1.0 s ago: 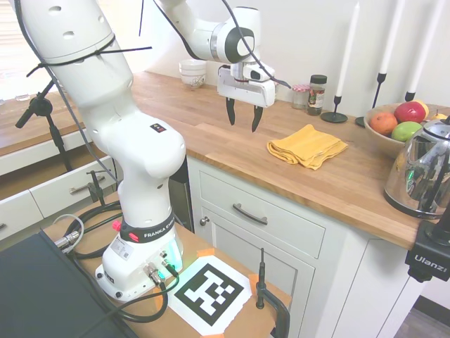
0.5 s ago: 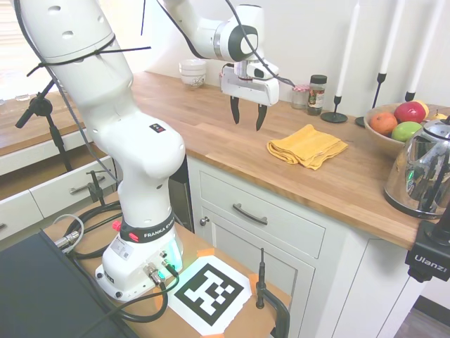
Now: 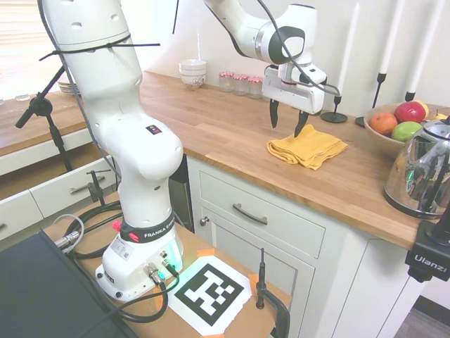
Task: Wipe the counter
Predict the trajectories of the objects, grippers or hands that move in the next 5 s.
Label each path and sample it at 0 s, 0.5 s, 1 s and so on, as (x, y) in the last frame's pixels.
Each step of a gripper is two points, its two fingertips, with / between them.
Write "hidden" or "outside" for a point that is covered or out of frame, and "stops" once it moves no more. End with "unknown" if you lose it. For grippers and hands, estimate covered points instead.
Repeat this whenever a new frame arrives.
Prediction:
yellow cloth: (307, 146) (307, 146) (307, 146) (307, 146) (306, 146) (304, 146) (304, 146) (287, 137) (261, 131) (236, 124) (215, 120)
gripper: (293, 133)/(274, 124) (312, 143)/(292, 133) (311, 154)/(293, 143) (311, 154)/(292, 143) (308, 154)/(292, 145) (300, 151)/(293, 147) (296, 148)/(295, 148) (279, 139)/(278, 139) (252, 129)/(251, 129) (227, 123)/(226, 122) (209, 121)/(208, 121)

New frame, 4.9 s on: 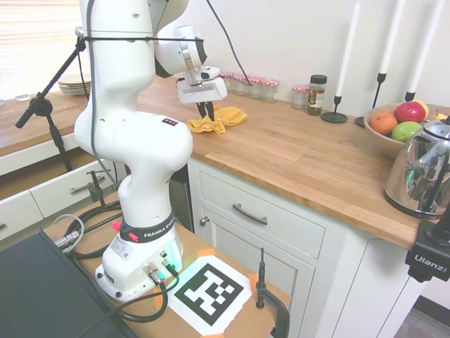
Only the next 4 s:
yellow cloth: (217, 120) (216, 120) (241, 124) (271, 130) (302, 140) (313, 145) (315, 146) (312, 147) (310, 147)
gripper: (212, 121)/(211, 121) (208, 121)/(207, 121) (238, 124)/(237, 124) (268, 131)/(267, 131) (296, 142)/(294, 142) (306, 148)/(305, 147) (307, 149)/(306, 149) (310, 152)/(302, 148) (311, 149)/(298, 143)

